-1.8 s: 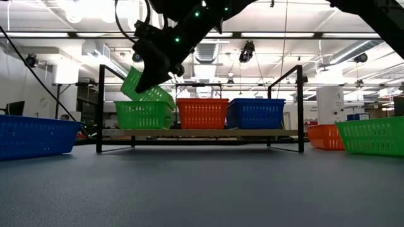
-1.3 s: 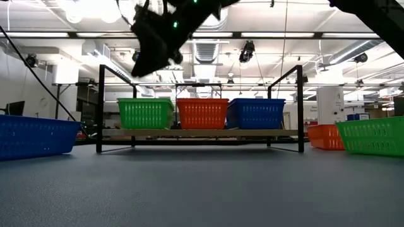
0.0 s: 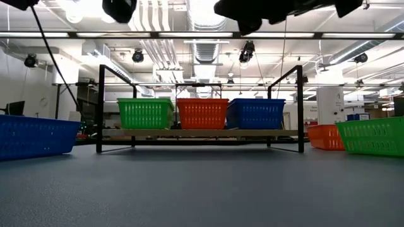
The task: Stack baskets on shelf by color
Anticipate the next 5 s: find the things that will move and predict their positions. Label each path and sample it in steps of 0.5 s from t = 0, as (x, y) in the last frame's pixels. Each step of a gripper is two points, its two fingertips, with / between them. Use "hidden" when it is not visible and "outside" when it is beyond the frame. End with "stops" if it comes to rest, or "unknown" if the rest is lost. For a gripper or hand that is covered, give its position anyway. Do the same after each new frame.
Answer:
blue plastic basket: (33, 137) (33, 137) (33, 137) (33, 137) (33, 135) (37, 107) (109, 37) (217, 26) (239, 45) (242, 74) (244, 77)
robot's left gripper: outside (115, 50)/(115, 50) outside outside outside outside outside (219, 1)/(219, 1) (243, 38)/(243, 38) (246, 69)/(246, 69) (248, 73)/(248, 73)
robot's right gripper: (213, 7)/(212, 7) (267, 27)/(266, 27) (264, 31)/(263, 32) (272, 44)/(272, 44) (277, 51)/(276, 51) (279, 11)/(279, 11) outside (297, 1)/(297, 1) outside outside outside

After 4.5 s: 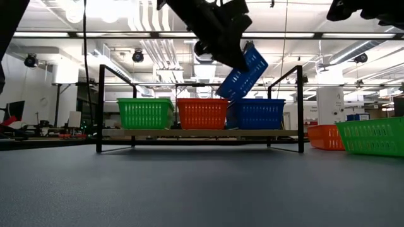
blue plastic basket: (242, 74) (244, 77) (244, 79) (244, 80) (249, 92) (257, 109) stops
robot's left gripper: (246, 69)/(246, 69) (248, 73)/(248, 73) (247, 75)/(247, 75) (247, 76)/(247, 76) (246, 76)/(249, 76) (262, 46)/(264, 45) (216, 22)/(216, 22) (162, 13)/(162, 13) (140, 12)/(140, 12) stops
robot's right gripper: outside outside outside outside outside outside (296, 1)/(296, 1) (272, 43)/(272, 43) (258, 71)/(258, 71) (245, 99)/(245, 99) (243, 101)/(243, 101)

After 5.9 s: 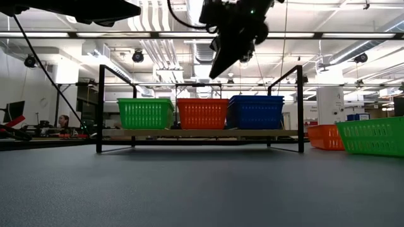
green plastic basket: (377, 136) (377, 136) (377, 136) (377, 136) (377, 136) (377, 136) (376, 133) (367, 117) (264, 50) (189, 45) (158, 68)
orange plastic basket: (336, 137) (336, 137) (336, 137) (336, 137) (336, 137) (336, 137) (335, 137) (327, 137) stops
robot's left gripper: (139, 11)/(139, 11) (140, 7)/(140, 7) (141, 0)/(141, 0) outside outside outside (140, 0)/(140, 0) outside outside outside outside
robot's right gripper: (209, 78)/(209, 78) (258, 55)/(258, 55) (309, 52)/(309, 52) (347, 59)/(347, 59) (344, 75)/(344, 75) (363, 117)/(371, 116) (357, 134)/(362, 132) (357, 101)/(357, 101) outside (194, 26)/(194, 26) (155, 57)/(155, 57)

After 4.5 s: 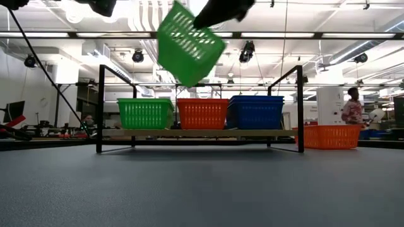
green plastic basket: (189, 45) (158, 68) (150, 88) (149, 94) (149, 94) (149, 94) (149, 94) (149, 95) (148, 104) (147, 109) (147, 109)
robot's left gripper: outside outside outside outside (145, 3)/(145, 3) (154, 71)/(154, 71) (156, 75)/(156, 75) (158, 76)/(158, 76) (154, 84)/(154, 84) (179, 54)/(179, 54) (163, 96)/(163, 96)
robot's right gripper: (194, 26)/(194, 26) (155, 57)/(155, 57) (150, 74)/(151, 74) (148, 66)/(154, 67) (200, 28)/(200, 28) (251, 16)/(251, 16) (258, 35)/(258, 35) (259, 37)/(259, 37) (262, 45)/(262, 45) (261, 46)/(261, 46) (268, 37)/(268, 38)

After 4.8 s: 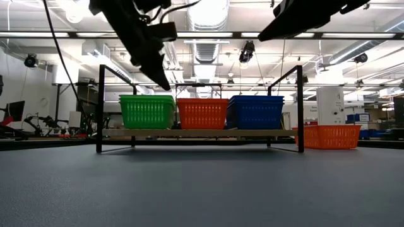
robot's left gripper: (169, 89)/(169, 89) (160, 96)/(160, 96) (179, 72)/(179, 72) (199, 91)/(199, 91) (195, 97)/(195, 97) (190, 80)/(190, 80) (186, 105)/(186, 105) (194, 89)/(194, 89) (220, 107)/(220, 107) (222, 107)/(222, 107) (212, 87)/(212, 87)
robot's right gripper: (259, 37)/(259, 38) (279, 30)/(279, 31) (291, 15)/(291, 16) (296, 22)/(296, 22) (298, 26)/(297, 26) (298, 26)/(297, 26) (298, 26)/(297, 26) (297, 27)/(297, 27) (299, 37)/(299, 37) stops

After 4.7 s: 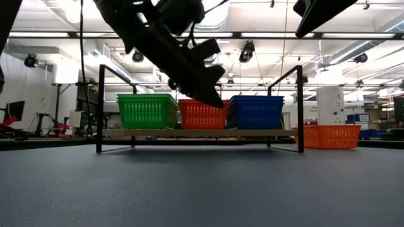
robot's left gripper: (222, 105)/(222, 105) (176, 85)/(176, 85) (156, 108)/(156, 108) (160, 99)/(160, 99) (174, 68)/(174, 68) (168, 26)/(168, 26) (143, 27)/(143, 27) (140, 17)/(140, 17) stops
robot's right gripper: (298, 36)/(298, 36) (299, 37)/(299, 37) (298, 37)/(298, 37) (299, 36)/(299, 36) (299, 31)/(299, 31) (317, 79)/(317, 79) (345, 110)/(345, 111) (314, 111)/(320, 113) (324, 126)/(330, 126) (311, 127)/(316, 127) (314, 133)/(315, 133)

